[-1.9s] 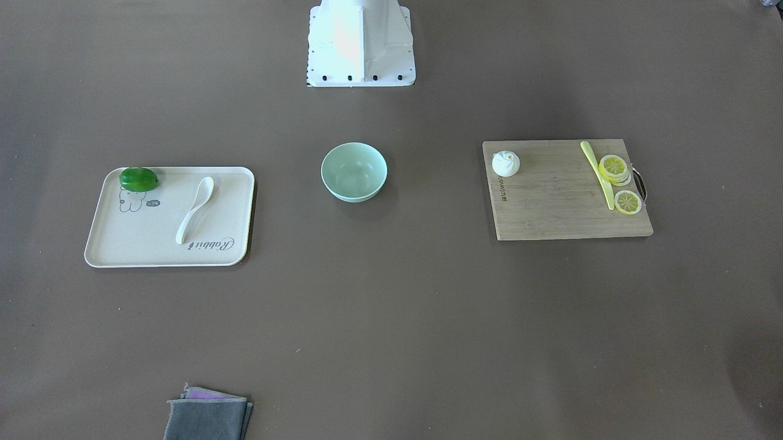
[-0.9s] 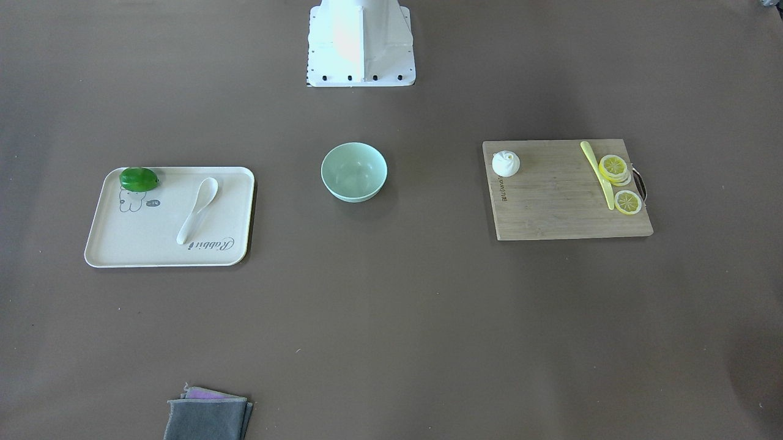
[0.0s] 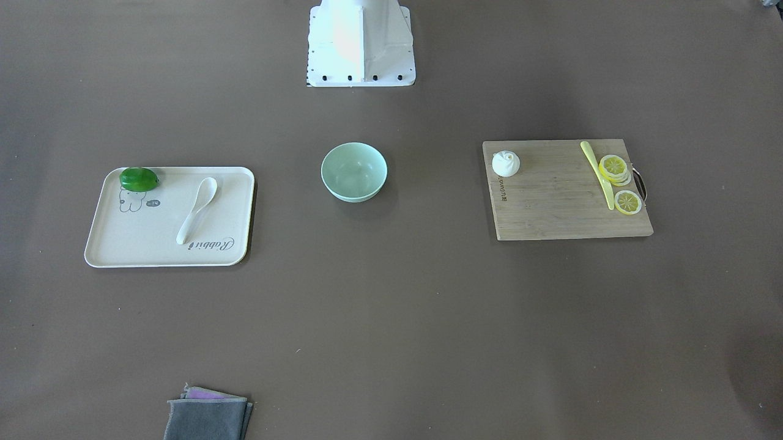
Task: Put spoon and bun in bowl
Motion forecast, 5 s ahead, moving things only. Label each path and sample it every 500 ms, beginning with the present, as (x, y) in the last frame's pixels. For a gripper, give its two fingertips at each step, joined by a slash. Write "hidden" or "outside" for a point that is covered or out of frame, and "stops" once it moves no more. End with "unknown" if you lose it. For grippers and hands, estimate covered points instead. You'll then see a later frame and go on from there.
robot's left gripper: outside outside outside outside outside/(764, 162) (745, 186)/(700, 170) (662, 198)/(619, 179) (642, 201)/(599, 180) stops
robot's right gripper: outside outside outside outside (53, 228)/(0, 238) (116, 227)/(69, 231) (171, 228)/(127, 226) (200, 219)/(158, 215) (208, 219)/(169, 215) (203, 222)/(175, 218) (195, 219)/(192, 218)

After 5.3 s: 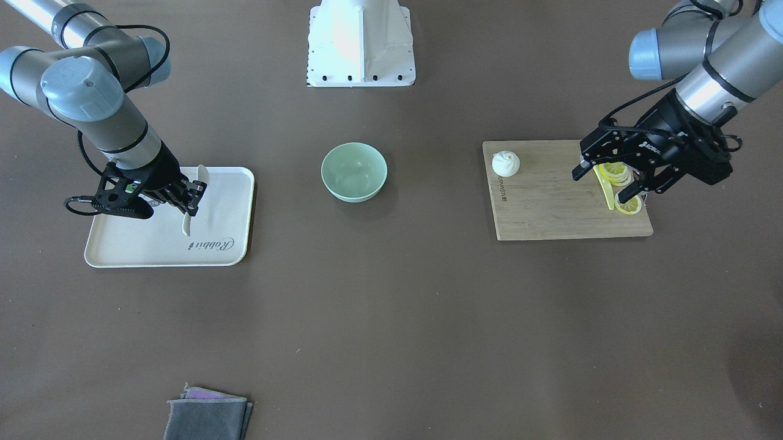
white ceramic spoon: (194, 198) (218, 189) (247, 179) (271, 172) (279, 169) (296, 172) (320, 177) (341, 181) (349, 185) stops
white steamed bun: (505, 163) (505, 163) (505, 163) (505, 163) (503, 163) (500, 163) (498, 163) (497, 165) (497, 174) (474, 176) (419, 166)
robot's left gripper: (620, 199)/(576, 178) (552, 192)/(511, 174) (536, 180)/(497, 165) (527, 169)/(494, 156) (515, 163)/(496, 157) (505, 156)/(500, 154) (508, 154)/(504, 152) (502, 162)/(499, 161) (501, 173)/(498, 172) (497, 176)/(494, 175) (444, 164)/(441, 162)
robot's right gripper: (196, 213)/(193, 213) (212, 204)/(209, 204) (251, 194)/(247, 193) (272, 186)/(269, 186) (279, 184)/(275, 184) (285, 182)/(281, 182) (323, 179)/(319, 179) (342, 193)/(338, 193) (350, 188)/(346, 188) (363, 184)/(338, 185) (334, 183)/(288, 186)

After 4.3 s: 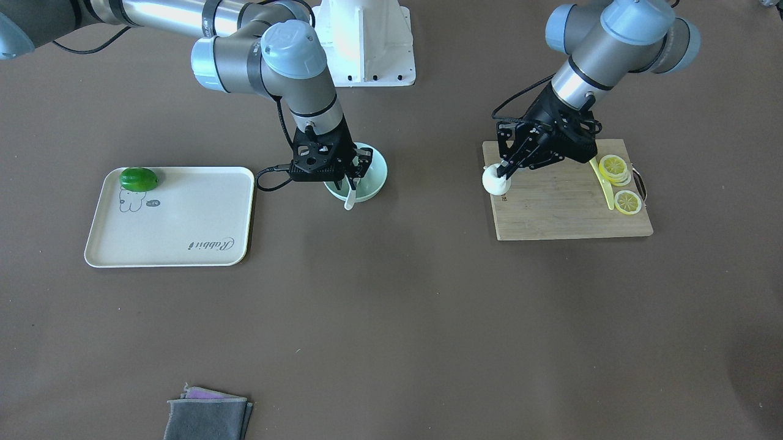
white steamed bun: (497, 180) (443, 170) (389, 160) (359, 159) (352, 160) stops
robot's left gripper: (503, 176)/(500, 175) (474, 172)/(471, 171) (398, 157)/(395, 155) (363, 155)/(360, 154) (368, 162)/(348, 155) (438, 182)/(392, 170) (638, 207)/(577, 199) outside/(782, 183) outside outside outside
robot's right gripper: (354, 187)/(345, 187) (360, 179)/(318, 181) (281, 192)/(234, 197) (230, 203)/(182, 210) (203, 210)/(153, 218) (113, 218)/(60, 228) outside outside stops

